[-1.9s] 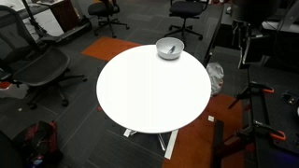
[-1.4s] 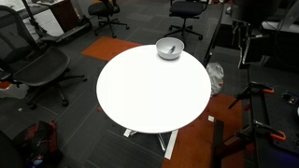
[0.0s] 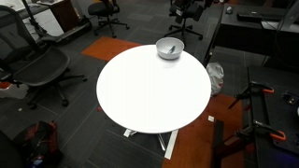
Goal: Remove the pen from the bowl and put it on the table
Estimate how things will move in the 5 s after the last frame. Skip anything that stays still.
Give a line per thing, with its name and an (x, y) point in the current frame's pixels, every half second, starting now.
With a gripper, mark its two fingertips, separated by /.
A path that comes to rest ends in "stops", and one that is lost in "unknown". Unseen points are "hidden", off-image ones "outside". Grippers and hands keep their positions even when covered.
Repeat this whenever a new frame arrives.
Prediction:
gripper: (194, 20)/(178, 22) (184, 21)/(165, 18) (180, 24)/(162, 17) (180, 32)/(165, 22) (181, 35)/(167, 26) (181, 37)/(167, 29) (182, 40)/(169, 34) (180, 43)/(167, 38) (180, 46)/(167, 42) (179, 49)/(166, 44) (178, 52)/(166, 48)

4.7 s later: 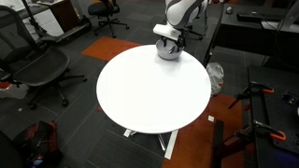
teal marker pen: (171, 50) (171, 50) (170, 50) (169, 49) (166, 41) (165, 39) (160, 46) (154, 58) (154, 70) (153, 76) (147, 77)
gripper: (178, 51)/(166, 46) (176, 53)/(167, 50) (171, 53)/(169, 52) (170, 51)/(168, 50) (170, 42)/(167, 40) (168, 37)/(165, 37) (162, 43)/(159, 43) (155, 56)/(152, 57) (155, 68)/(151, 69) (155, 71)/(149, 72) (159, 67)/(144, 70)

